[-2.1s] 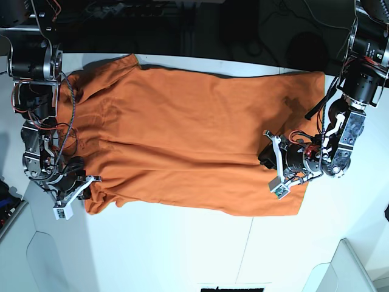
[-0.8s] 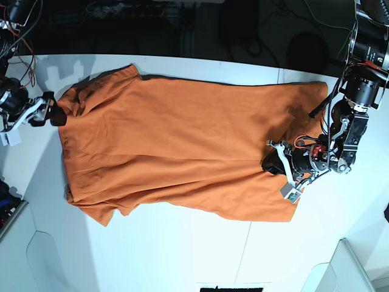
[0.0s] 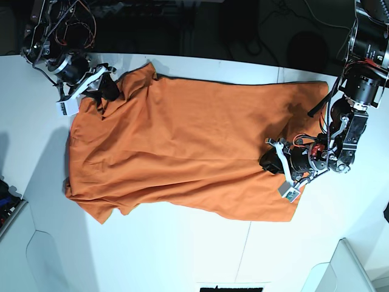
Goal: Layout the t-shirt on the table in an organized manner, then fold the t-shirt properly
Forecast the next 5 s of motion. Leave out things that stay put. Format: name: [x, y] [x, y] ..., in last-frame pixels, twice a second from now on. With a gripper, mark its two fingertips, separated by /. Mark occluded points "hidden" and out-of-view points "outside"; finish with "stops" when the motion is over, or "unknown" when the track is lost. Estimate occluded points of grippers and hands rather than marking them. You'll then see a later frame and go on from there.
orange t-shirt: [191, 145] [188, 145] [186, 146] [182, 144] [182, 144] [182, 143] [181, 140] [181, 138] [182, 142] [182, 144] [181, 145]
robot's left gripper: [264, 156]/[256, 149] [264, 156]/[256, 149] [264, 156]/[256, 148] [250, 156]/[243, 146] [251, 154]/[244, 144] [251, 154]/[244, 144] [251, 153]/[244, 144] [260, 156]/[253, 146] [273, 163]/[264, 155] [269, 170]/[260, 162] [287, 177]/[278, 168]
robot's right gripper: [114, 104]/[105, 104] [57, 97]/[55, 97] [35, 81]/[19, 76] [68, 88]/[51, 84] [80, 109]/[59, 106] [73, 102]/[72, 102] [77, 66]/[72, 65] [50, 124]/[38, 122] [80, 164]/[80, 164] [54, 166]/[54, 166] [37, 139]/[37, 139]

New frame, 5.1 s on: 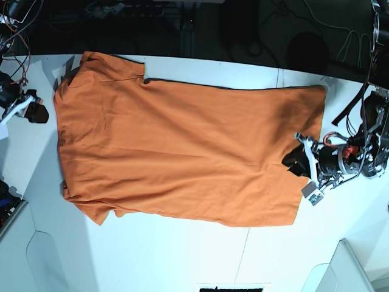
orange t-shirt: [181, 145] [181, 145] [182, 145] [182, 144] [183, 144] [184, 147] [183, 152] [180, 161] [179, 164] [179, 164] [177, 162]
robot's left gripper: [288, 170]/[279, 160] [309, 132]/[296, 123] [310, 122]/[295, 113] [334, 122]/[319, 116] [323, 109]/[307, 104] [313, 105]/[312, 105] [326, 138]/[325, 137] [300, 161]/[299, 160] [328, 167]/[318, 165] [316, 150]/[299, 145] [298, 143]/[297, 142]
robot's right gripper: [41, 123]/[37, 122] [61, 74]/[48, 74] [93, 72]/[81, 72] [93, 72]/[81, 72] [95, 72]/[83, 72] [90, 71]/[90, 71] [66, 113]/[66, 113] [64, 136]/[64, 135] [43, 142]/[32, 138] [55, 120]/[42, 115] [65, 116]/[65, 116]

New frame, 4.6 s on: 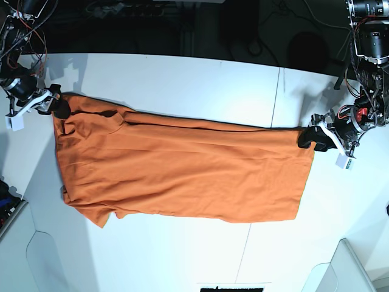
orange t-shirt: [179, 164] [176, 161] [167, 139] [169, 131] [169, 131] [169, 131] [169, 131] [169, 127] [168, 109] [165, 102] [165, 102]
robot's left gripper: [312, 150]/[296, 144] [299, 140]/[298, 140] [292, 112]/[291, 111] [303, 115]/[294, 110] [322, 163]/[308, 156] [306, 185]/[291, 180] [293, 192]/[278, 189] [297, 191]/[297, 191] [305, 149]/[304, 148] [305, 135]/[296, 129] [305, 134]/[296, 129]
robot's right gripper: [64, 120]/[49, 116] [61, 113]/[60, 112] [50, 84]/[49, 84] [44, 99]/[35, 96] [16, 159]/[4, 155] [52, 177]/[40, 171] [75, 180]/[64, 174] [64, 177]/[63, 176] [50, 132]/[49, 132] [44, 144]/[30, 143] [78, 150]/[67, 150]

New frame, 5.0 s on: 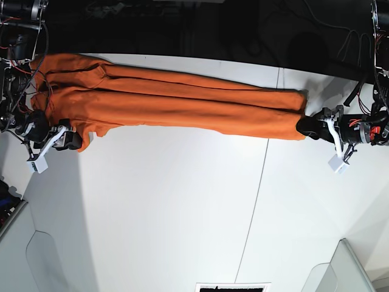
orange t-shirt: [165, 102] [164, 101] [162, 93] [162, 93] [166, 101] [171, 110] [171, 117] [167, 121] [158, 120] [141, 113] [138, 111]
robot's left gripper: [305, 134]/[296, 129] [305, 134]/[296, 129] [304, 135]/[293, 129] [304, 131]/[293, 125] [303, 123]/[292, 117] [299, 126]/[285, 118] [293, 144]/[276, 135] [265, 150]/[263, 149] [259, 166]/[257, 165] [174, 119]/[172, 116] [152, 126]/[140, 110]
robot's right gripper: [78, 150]/[67, 150] [76, 146]/[75, 146] [60, 97]/[51, 100] [55, 114]/[36, 121] [48, 87]/[48, 88] [76, 92]/[76, 92] [72, 111]/[71, 111] [72, 109]/[72, 109] [73, 110]/[72, 110] [73, 109]/[72, 109] [78, 111]/[70, 113]

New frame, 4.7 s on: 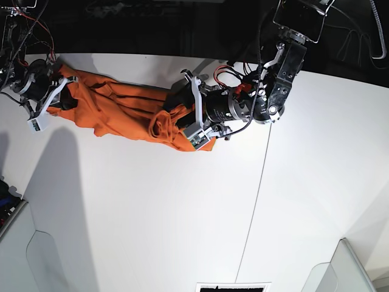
orange t-shirt: [137, 111] [138, 111] [139, 111] [140, 112] [133, 115] [143, 121] [154, 123] [157, 121] [157, 120] [161, 119] [179, 116]
robot's left gripper: [171, 123]/[159, 106] [141, 128]/[128, 112] [173, 143]/[158, 130] [189, 138]/[175, 126] [230, 158]/[215, 147] [223, 129]/[209, 120] [211, 126]/[198, 118] [220, 133]/[207, 125] [198, 136]/[197, 135] [181, 100]/[180, 99] [209, 146]/[209, 145]
robot's right gripper: [74, 110]/[72, 110] [60, 126]/[49, 128] [50, 105]/[33, 103] [62, 105]/[58, 104] [42, 112]/[41, 112] [68, 143]/[66, 143] [166, 133]/[164, 134] [186, 150]/[166, 162] [133, 191]/[133, 191] [157, 172]/[157, 172] [164, 123]/[164, 123]

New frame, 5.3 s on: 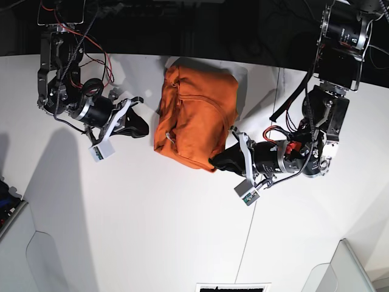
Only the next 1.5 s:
robot's left gripper: [210, 162]/[210, 161] [202, 107]/[202, 106] [214, 75]/[214, 73] [263, 35]/[262, 34]
robot's right gripper: [143, 139]/[143, 139] [93, 126]/[93, 126] [91, 79]/[91, 79] [95, 20]/[95, 20]

